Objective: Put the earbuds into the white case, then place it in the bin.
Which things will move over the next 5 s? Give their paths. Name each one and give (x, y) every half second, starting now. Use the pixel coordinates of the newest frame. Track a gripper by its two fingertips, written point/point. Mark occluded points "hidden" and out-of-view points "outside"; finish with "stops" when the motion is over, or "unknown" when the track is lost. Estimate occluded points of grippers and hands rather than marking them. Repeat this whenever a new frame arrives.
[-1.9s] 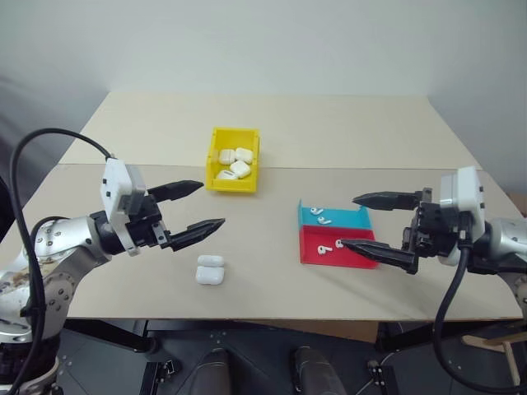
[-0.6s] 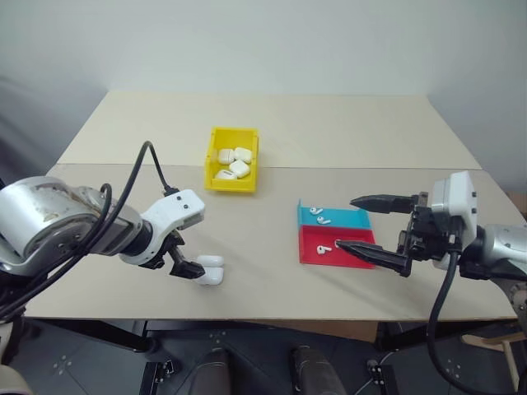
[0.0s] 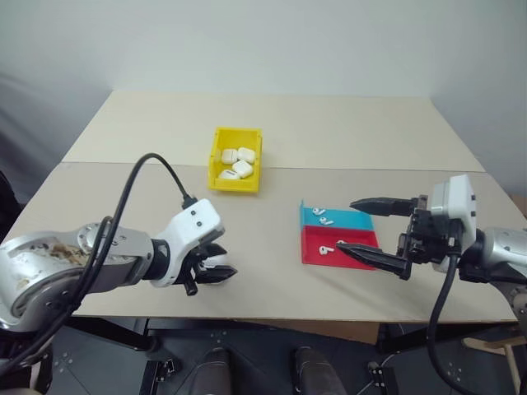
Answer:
white earbud charging case: (210, 270) hidden hidden (203, 257) (197, 248) (201, 244) stops
left gripper: (227, 252)/(238, 272) (231, 276)/(239, 285) (226, 277)/(231, 286) (202, 267)/(207, 276) (186, 258)/(190, 264) (185, 250)/(189, 256) (165, 239)/(168, 244) (182, 226)/(193, 254) (193, 223)/(207, 255) (196, 227)/(207, 258) (197, 230)/(208, 258)

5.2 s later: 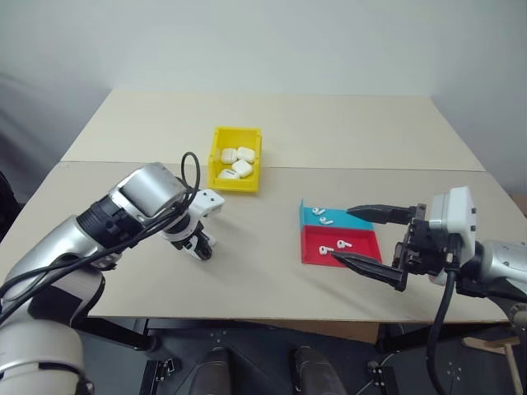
white earbud charging case: (201, 244) (196, 233) (234, 220) (267, 215) (279, 217) (278, 221) (279, 221) (278, 221) (287, 213) (300, 207) (298, 210)
white earbud: (343, 244) (343, 244) (343, 244) (343, 244) (343, 244) (343, 244) (342, 242) (340, 238) (326, 202) (306, 182) (303, 194)
left gripper: (198, 231)/(208, 258) (191, 222)/(206, 249) (233, 209)/(249, 240) (272, 201)/(283, 241) (288, 202)/(295, 246) (288, 207)/(294, 249) (288, 207)/(295, 250) (287, 207)/(294, 250) (295, 199)/(303, 243) (305, 194)/(314, 238) (303, 197)/(311, 240)
right gripper: (346, 211)/(331, 253) (344, 209)/(329, 253) (347, 206)/(332, 245) (348, 205)/(337, 240) (344, 219)/(340, 242) (340, 232)/(339, 249) (339, 236)/(338, 251) (338, 234)/(336, 242) (326, 197)/(320, 208) (307, 176)/(299, 188) (306, 181)/(298, 198)

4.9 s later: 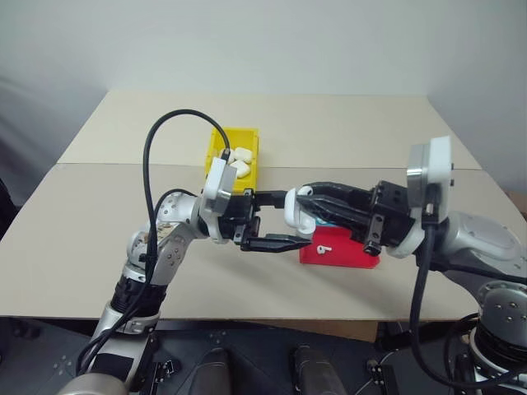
white earbud charging case: (300, 211) (292, 206) (271, 198) (257, 195) (254, 197) (251, 202) (265, 199) (273, 194) (279, 193) (284, 191) (301, 199)
white earbud: (304, 193) (298, 197) (276, 190) (261, 187) (257, 188) (254, 192) (270, 190) (278, 186) (284, 185) (290, 184) (306, 191)
white earbud: (324, 221) (324, 221) (321, 219) (319, 218) (317, 222) (314, 221) (329, 187) (318, 189) (304, 194) (291, 199) (307, 206)
left gripper: (304, 197)/(312, 242) (298, 193)/(306, 235) (277, 185)/(286, 225) (263, 182)/(273, 221) (259, 184)/(272, 222) (257, 188)/(268, 226) (271, 186)/(282, 226) (278, 182)/(288, 221) (283, 181)/(291, 221) (288, 179)/(295, 220) (305, 188)/(312, 224)
right gripper: (302, 187)/(296, 198) (321, 157)/(306, 194) (325, 175)/(317, 201) (314, 206)/(318, 221) (311, 214)/(316, 225) (309, 215)/(311, 225) (327, 183)/(327, 193) (316, 183)/(313, 197) (305, 185)/(298, 206) (294, 188)/(282, 216) (284, 173)/(282, 181)

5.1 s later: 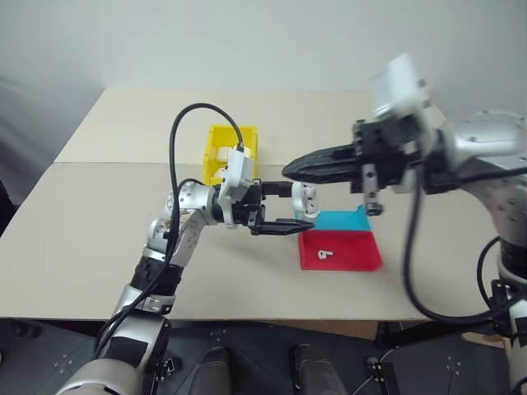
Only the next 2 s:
white earbud charging case: (305, 201) (296, 204) (266, 153) (240, 124) hidden
left gripper: (309, 189)/(315, 225) (296, 190)/(301, 224) (260, 147)/(276, 168) (230, 135)/(251, 141) (230, 151)/(254, 155)
right gripper: (282, 170)/(282, 174) (291, 196)/(292, 199) (306, 153)/(307, 157) (308, 169)/(310, 173) (308, 170)/(310, 174)

